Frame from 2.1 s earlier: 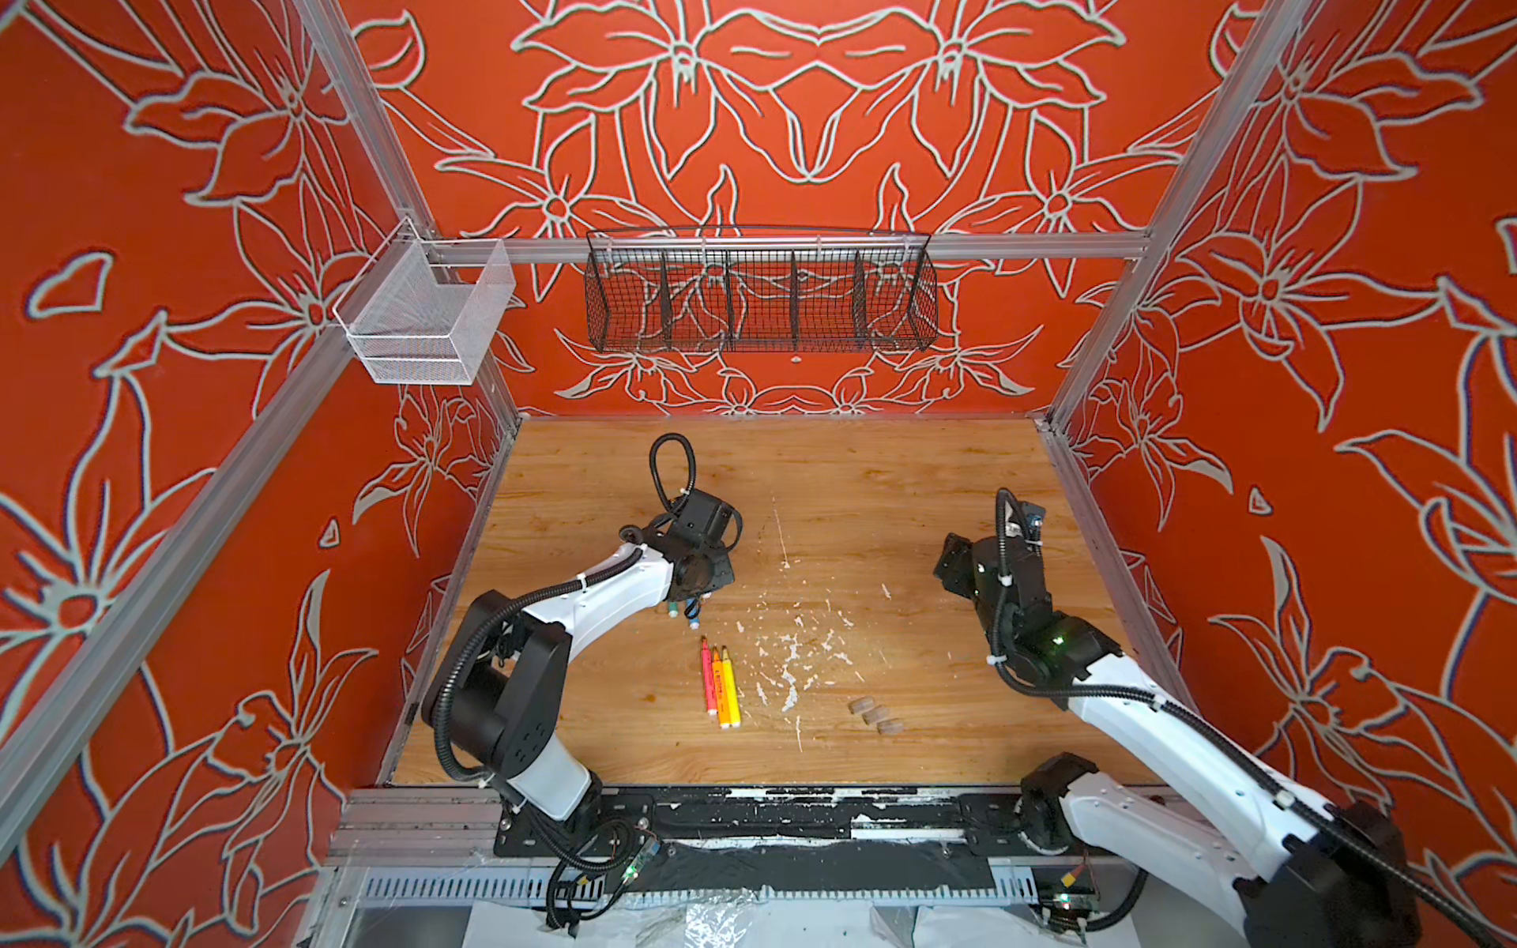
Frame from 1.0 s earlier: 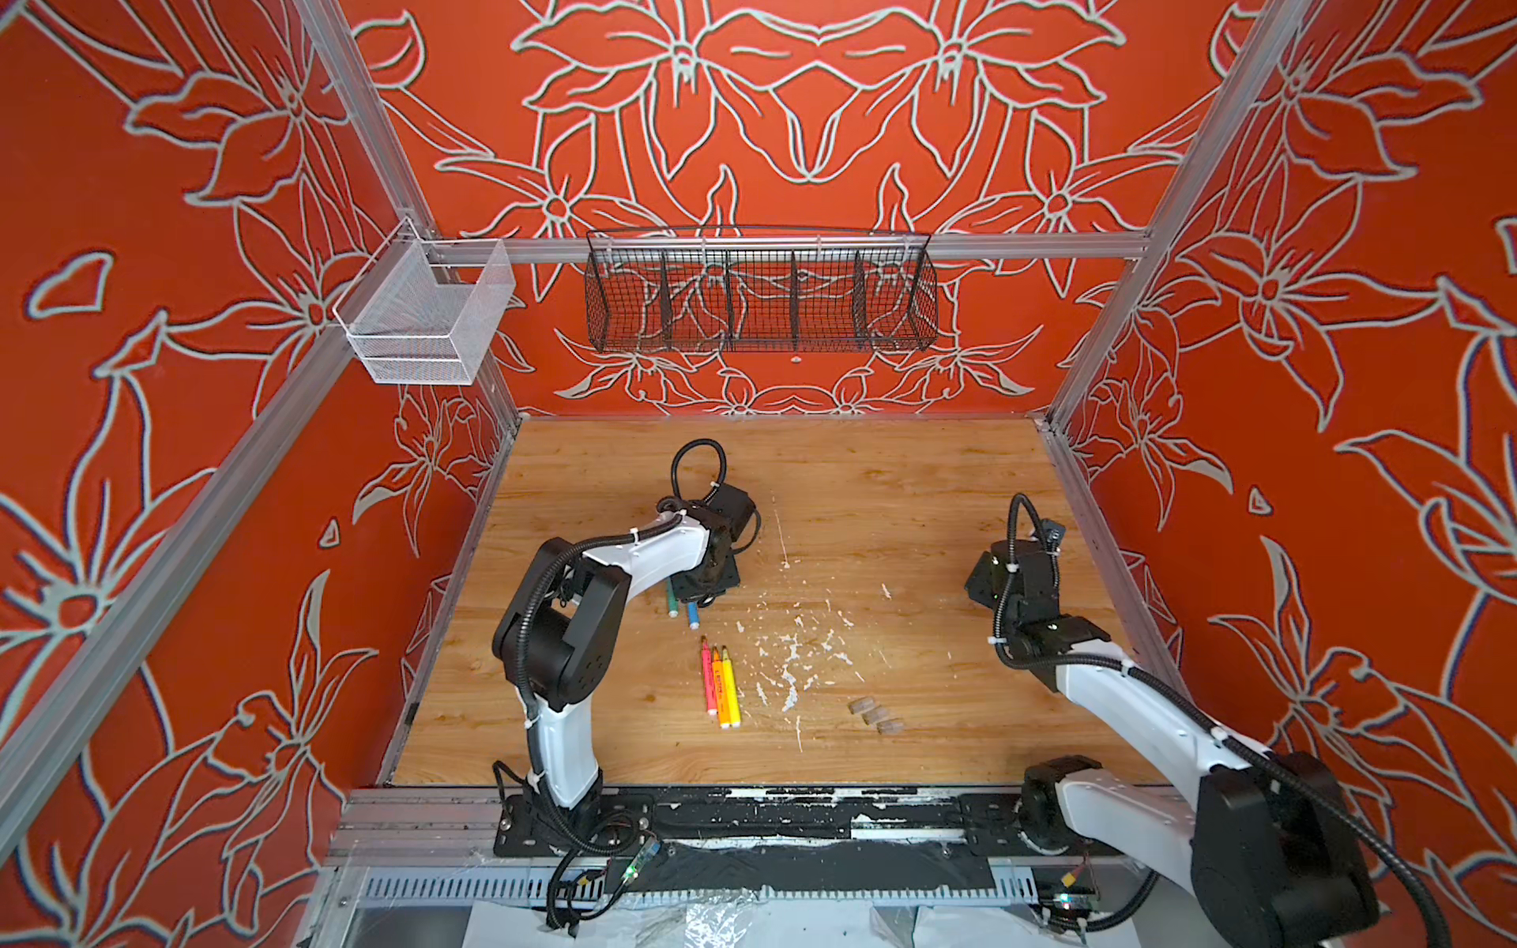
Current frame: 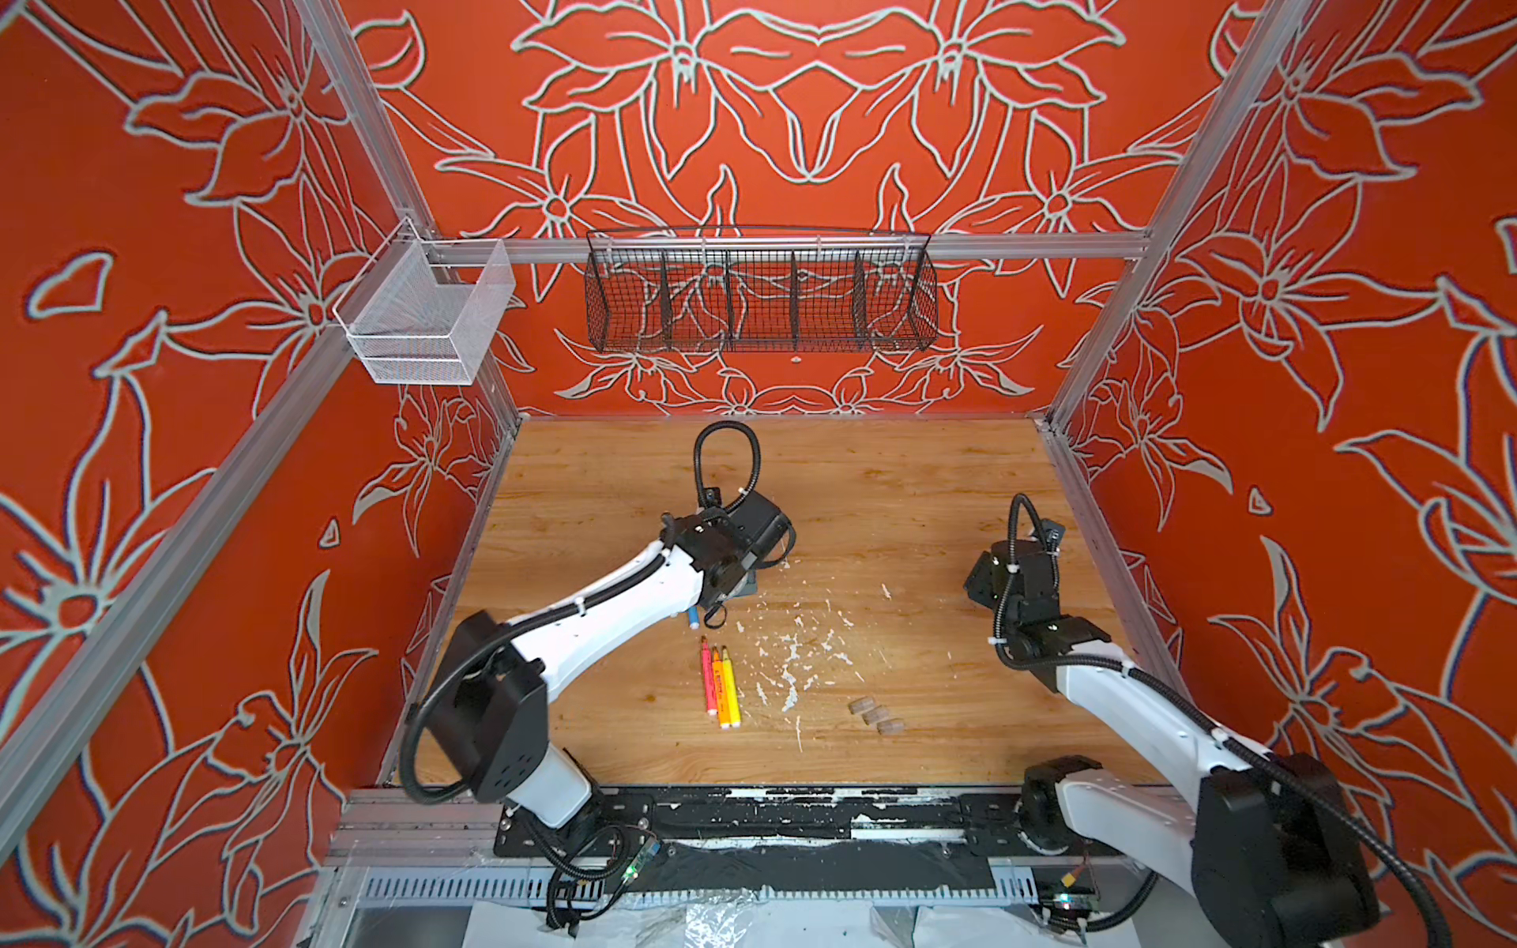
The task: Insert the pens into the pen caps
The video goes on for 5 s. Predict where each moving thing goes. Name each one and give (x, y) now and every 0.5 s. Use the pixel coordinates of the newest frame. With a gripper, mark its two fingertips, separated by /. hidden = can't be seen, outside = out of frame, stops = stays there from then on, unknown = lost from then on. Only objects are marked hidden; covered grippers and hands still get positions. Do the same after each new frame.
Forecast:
yellow pen: (730, 687) hidden hidden hidden hidden hidden hidden hidden (802, 589) (815, 596) (823, 600)
left gripper: (728, 583)/(751, 585) (770, 666)/(794, 675) (758, 685)/(785, 692) (737, 691)/(763, 695) (727, 695)/(750, 697) (725, 697)/(743, 697) (755, 677)/(769, 679) (810, 631)/(822, 636) (792, 605)/(803, 610) (803, 607)/(814, 614) (808, 609)/(820, 617)
right gripper: (967, 585)/(984, 557) (967, 592)/(986, 564) (967, 592)/(986, 564) (967, 592)/(986, 564) (967, 592)/(986, 564) (967, 592)/(986, 564) (964, 589)/(978, 560) (938, 579)/(943, 555) (851, 576)/(856, 568) (813, 594)/(819, 583) (815, 592)/(822, 574)

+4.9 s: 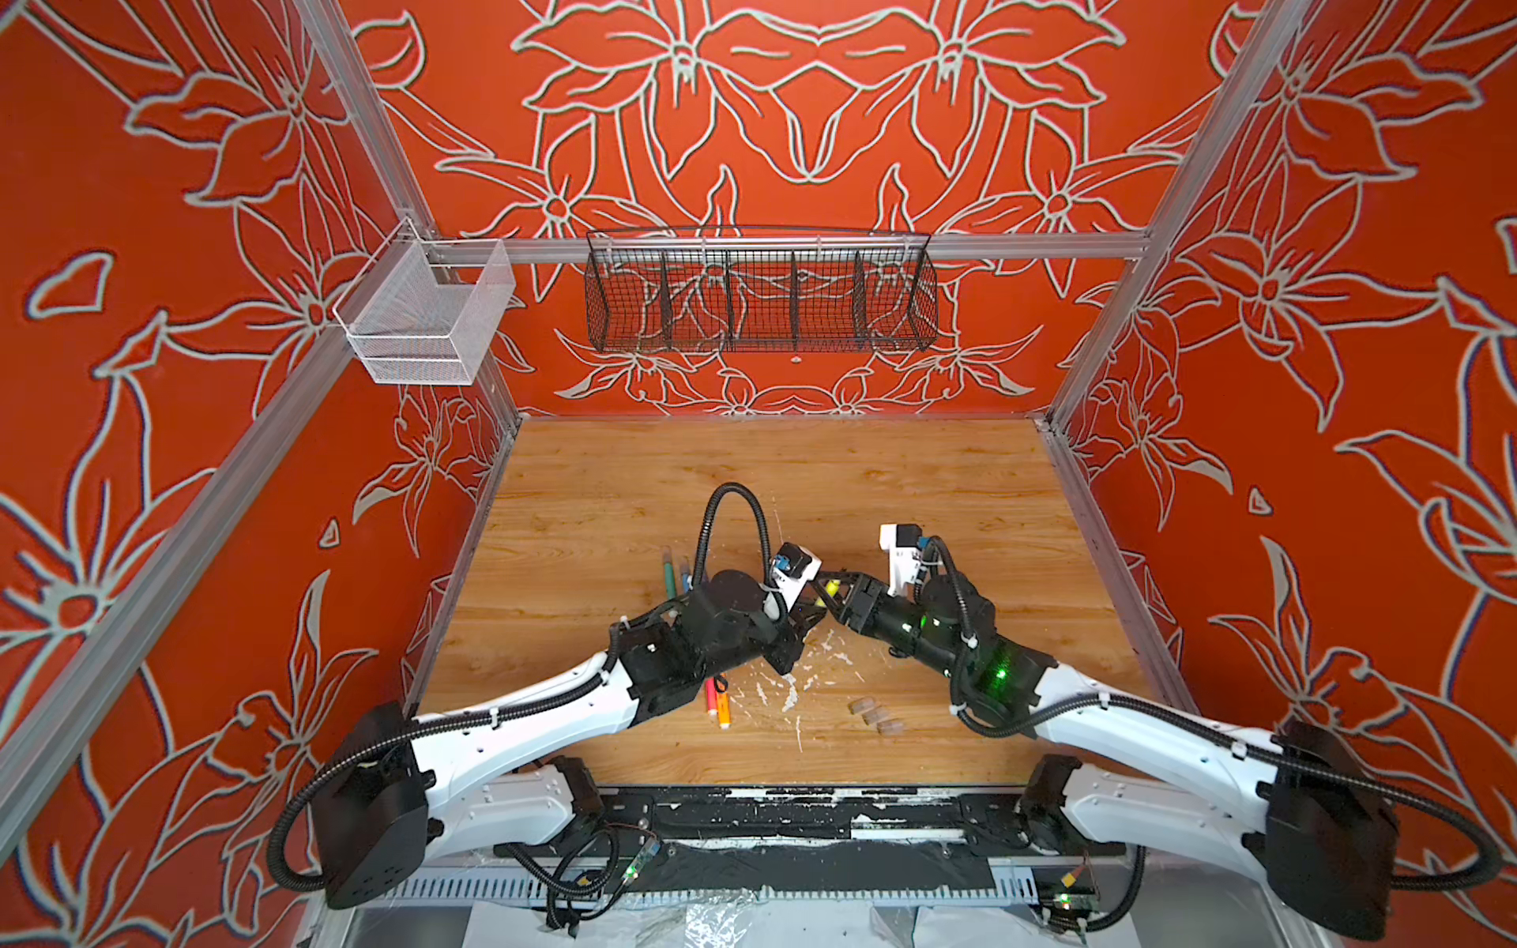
yellow pen: (823, 600) (823, 601) (823, 601) (825, 597) (768, 571) (742, 564) stops
left gripper: (808, 609)/(820, 616) (808, 611)/(820, 620) (809, 611)/(821, 620) (813, 607)/(825, 616) (758, 578)/(780, 583) (735, 574)/(756, 574) stops
right gripper: (815, 590)/(823, 574) (812, 599)/(821, 577) (811, 602)/(821, 578) (815, 600)/(827, 576) (853, 600)/(858, 590) (882, 685)/(891, 675) (891, 716)/(898, 704) (887, 725)/(896, 709) stops

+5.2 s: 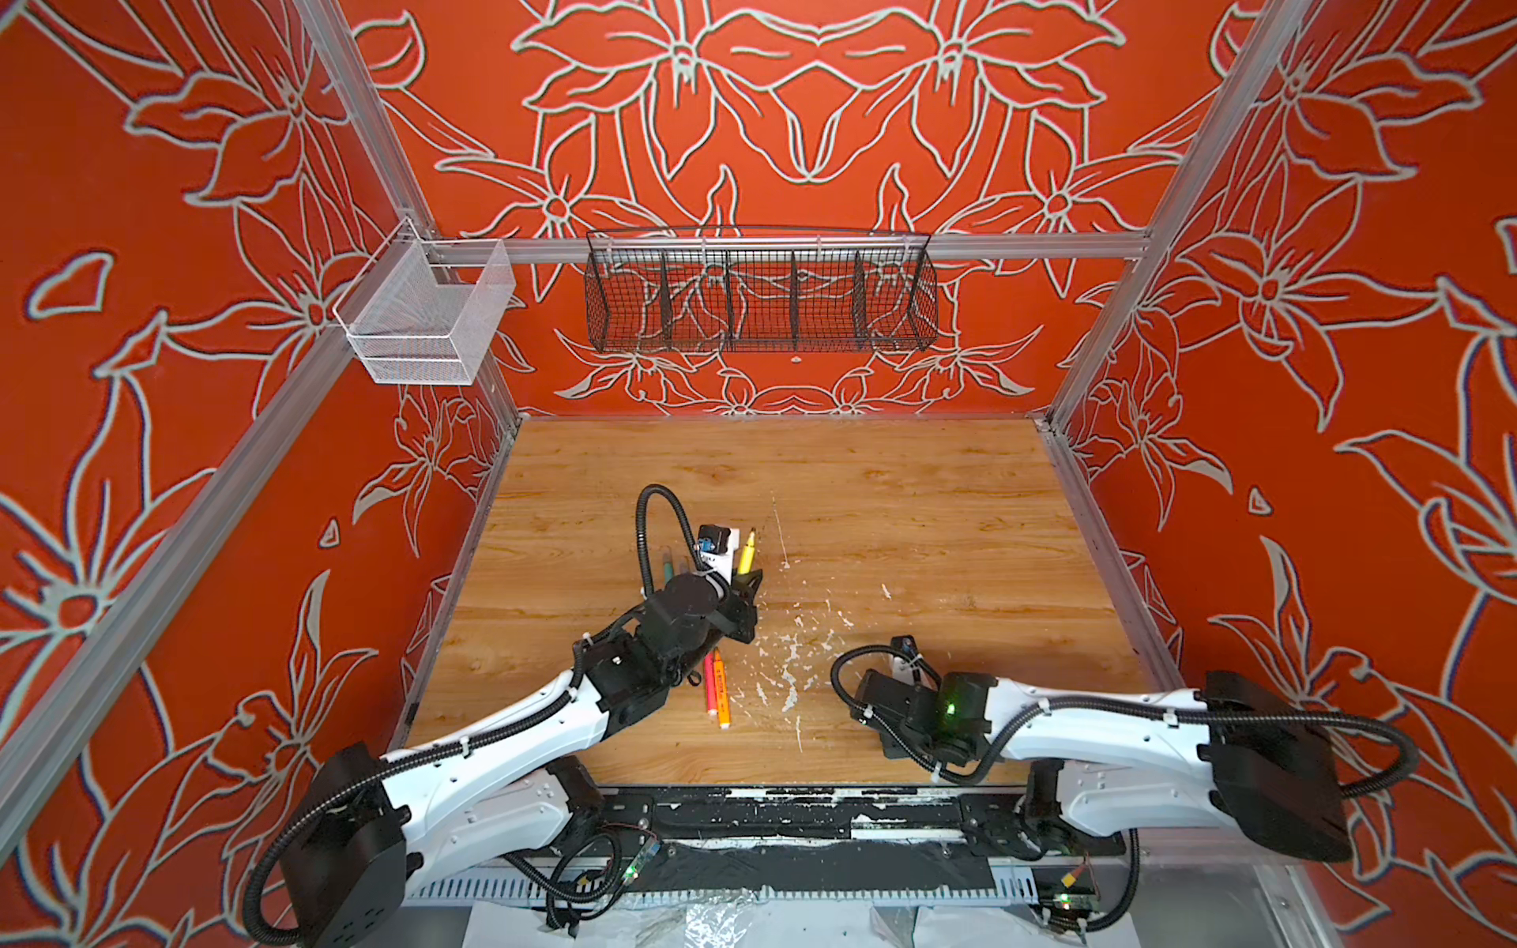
yellow pen: (744, 564) (744, 566) (754, 576) (773, 585) (785, 600) (787, 602) (787, 602) (787, 602) (785, 606) (784, 617) (779, 625)
clear pen cap: hidden hidden hidden (877, 600) (830, 576) (820, 564) (821, 555) (811, 559) (801, 571) (801, 581) (798, 589)
left gripper: (737, 574)/(758, 574) (737, 576)/(761, 576) (747, 585)/(770, 585) (768, 595)/(792, 600) (785, 609)/(806, 614) (787, 611)/(811, 616) (787, 611)/(811, 616) (787, 612)/(810, 617) (785, 616)/(806, 620) (784, 626)/(805, 631) (781, 632)/(802, 638)
right gripper: (889, 732)/(894, 720) (889, 732)/(894, 720) (879, 699)/(887, 690) (877, 595)/(882, 585) (830, 566)/(837, 559) (820, 555)/(827, 547) (821, 546)/(828, 538) (811, 550)/(818, 543) (804, 562)/(811, 555) (804, 576)/(811, 569) (799, 582)/(806, 575)

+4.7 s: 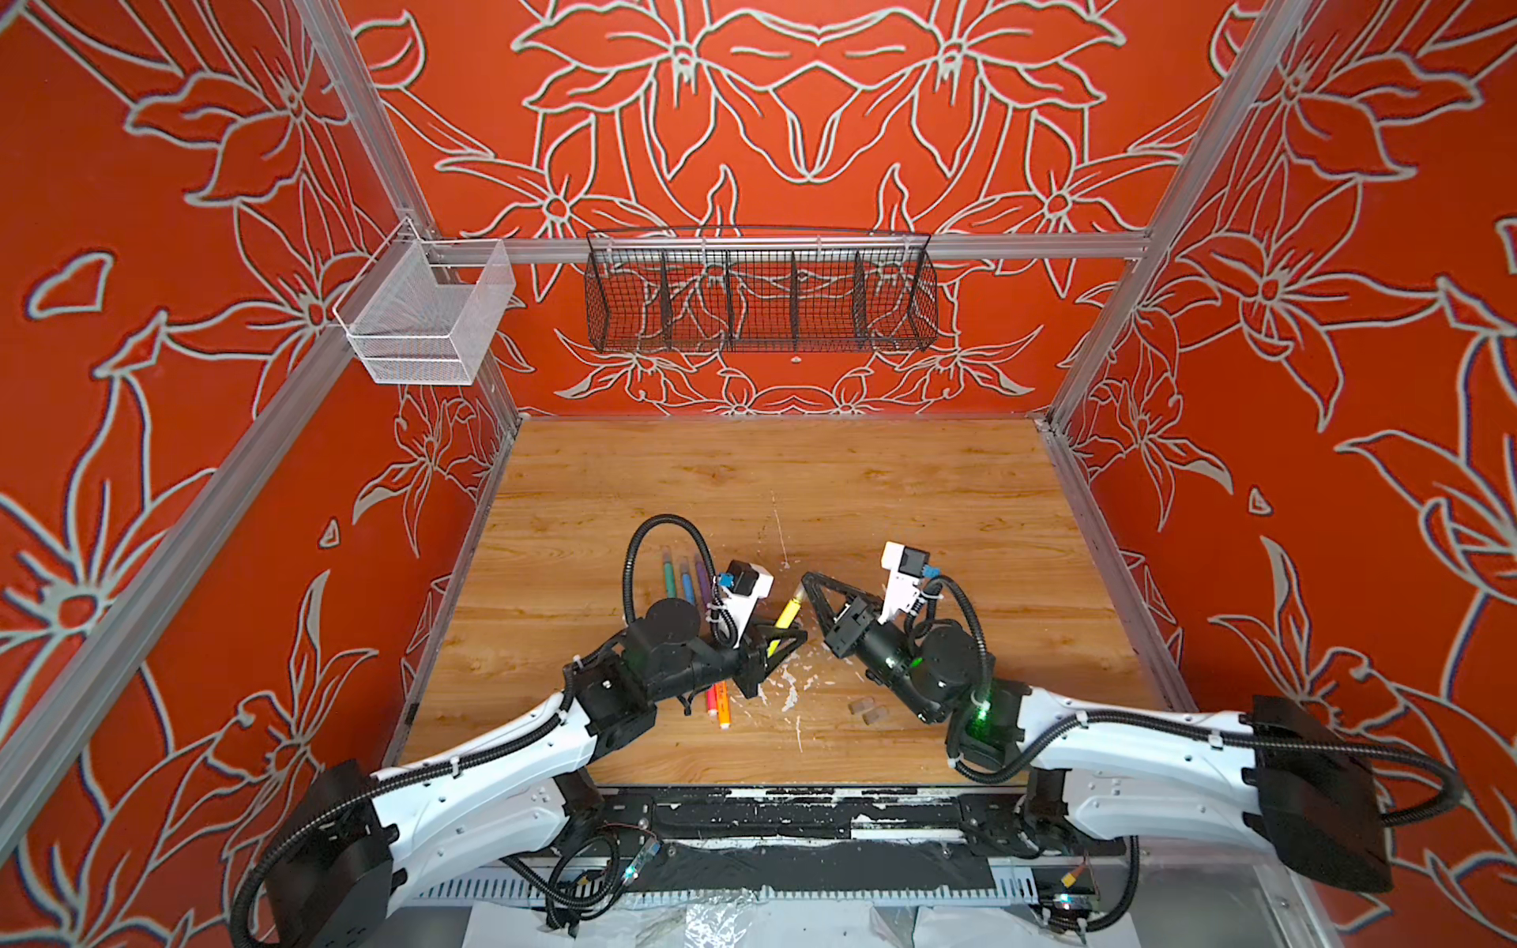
yellow pen: (782, 623) (777, 626) (775, 602) (775, 606) (775, 611) (775, 616) (777, 593) (728, 533) hidden hidden hidden
clear pen cap: (801, 588) (796, 590) (792, 566) (790, 569) (789, 573) (789, 578) (794, 557) (735, 498) hidden hidden hidden
left gripper: (782, 630)/(804, 638) (780, 633)/(801, 638) (775, 614)/(796, 619) (775, 615)/(796, 620) (775, 618)/(796, 623) (775, 623)/(796, 628) (780, 600)/(801, 604) (725, 543)/(749, 540) (737, 595)/(751, 597) stops
right gripper: (804, 581)/(811, 574) (796, 583)/(804, 576) (804, 602)/(827, 592) (787, 569)/(811, 561) (779, 553)/(798, 545) (782, 559)/(789, 552) (789, 536)/(799, 529) (804, 583)/(827, 573) (908, 585)/(912, 545) (925, 595)/(935, 555) (942, 604)/(957, 565)

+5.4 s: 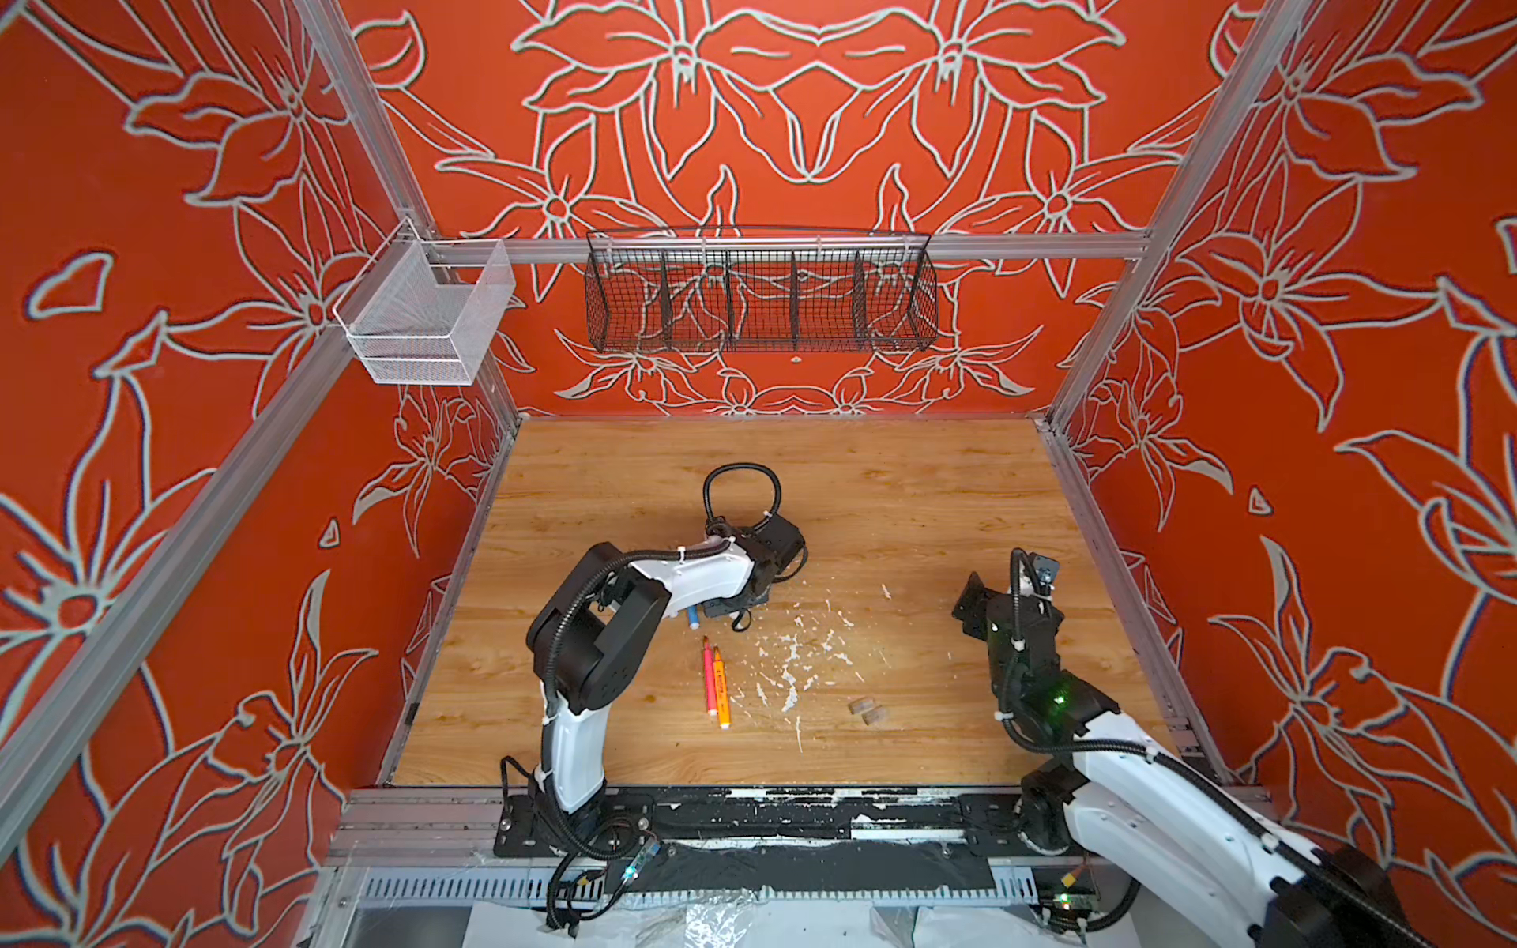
orange pen: (721, 690) (721, 690) (721, 690) (721, 690) hidden hidden hidden hidden hidden (761, 559) (781, 584)
left gripper: (728, 595)/(742, 597) (712, 600)/(730, 600) (723, 591)/(746, 592) (722, 634)/(746, 639) (719, 683)/(744, 689) (722, 706)/(748, 710) (716, 703)/(740, 706) (715, 700)/(731, 701) (741, 674)/(753, 675) (752, 586)/(766, 588) (767, 600)/(783, 605)
right gripper: (955, 611)/(974, 574) (955, 611)/(974, 574) (955, 611)/(974, 574) (955, 611)/(974, 574) (954, 611)/(972, 573) (953, 611)/(970, 571) (953, 611)/(970, 571) (953, 611)/(970, 571) (954, 613)/(970, 573) (932, 614)/(927, 574) (836, 598)/(838, 585)

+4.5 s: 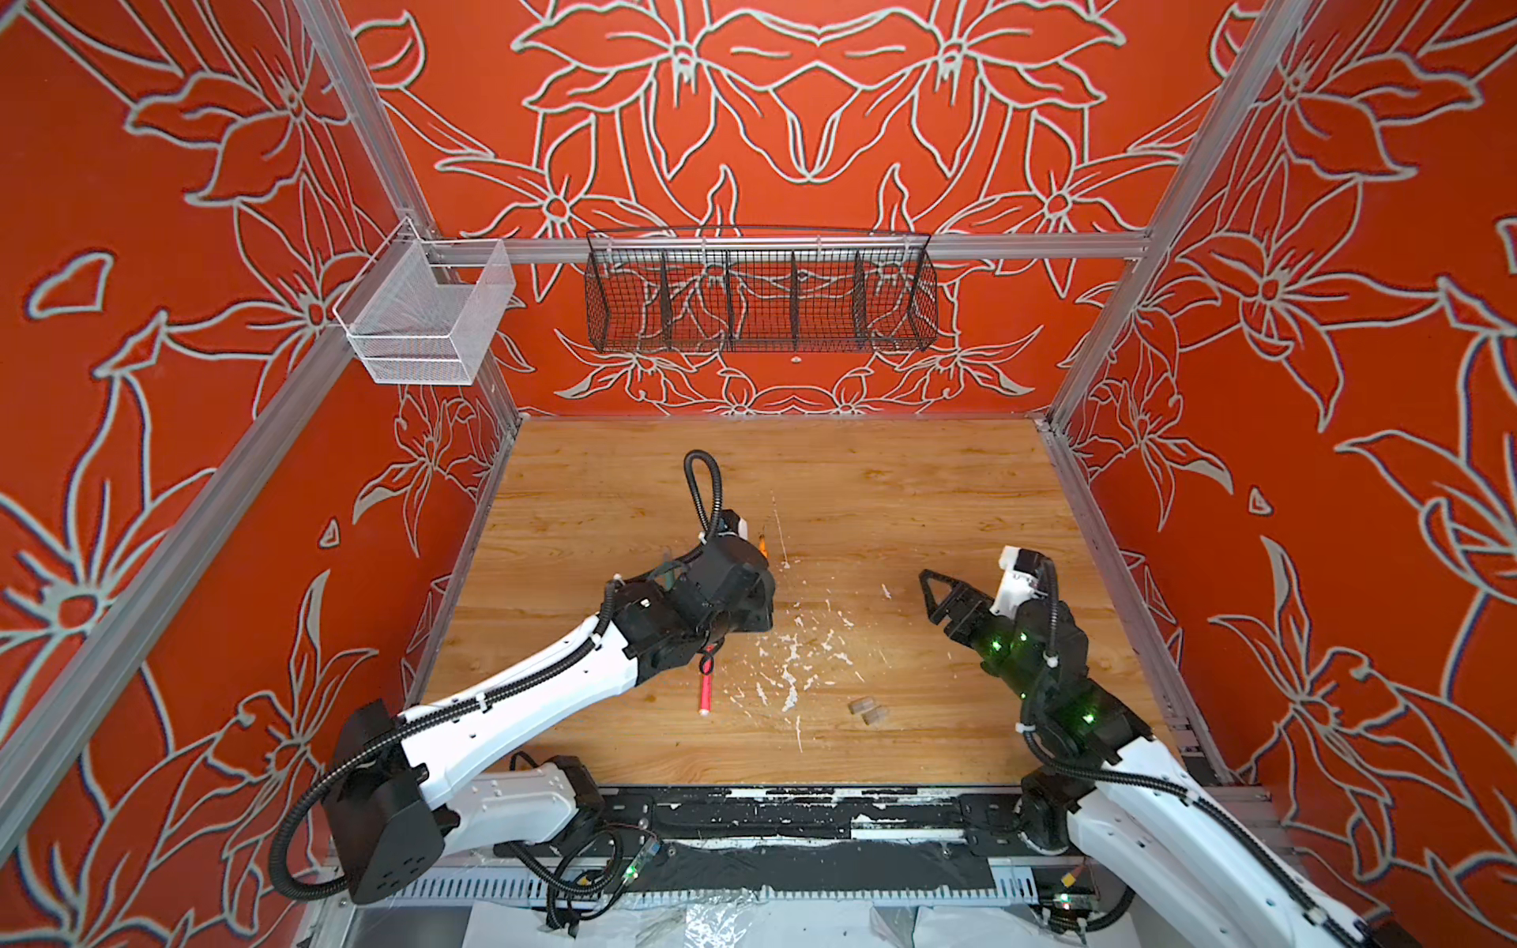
orange pen: (761, 559) (782, 585) (800, 599) (813, 610) (811, 612) (808, 613) (801, 605) (748, 581) (716, 565) stops
left gripper: (751, 578)/(766, 581) (768, 602)/(785, 607) (786, 612)/(801, 618) (799, 619)/(814, 626) (799, 621)/(816, 628) (802, 622)/(819, 629) (794, 617)/(811, 623) (742, 593)/(761, 593) (710, 576)/(730, 574) stops
right gripper: (929, 614)/(922, 574) (830, 597)/(832, 585) (819, 593)/(821, 583) (811, 590)/(814, 581) (809, 594)/(812, 584) (800, 603)/(805, 592) (817, 611)/(821, 602) (857, 654)/(868, 645) (884, 693)/(897, 682) (883, 713)/(895, 700) (873, 719)/(885, 703)

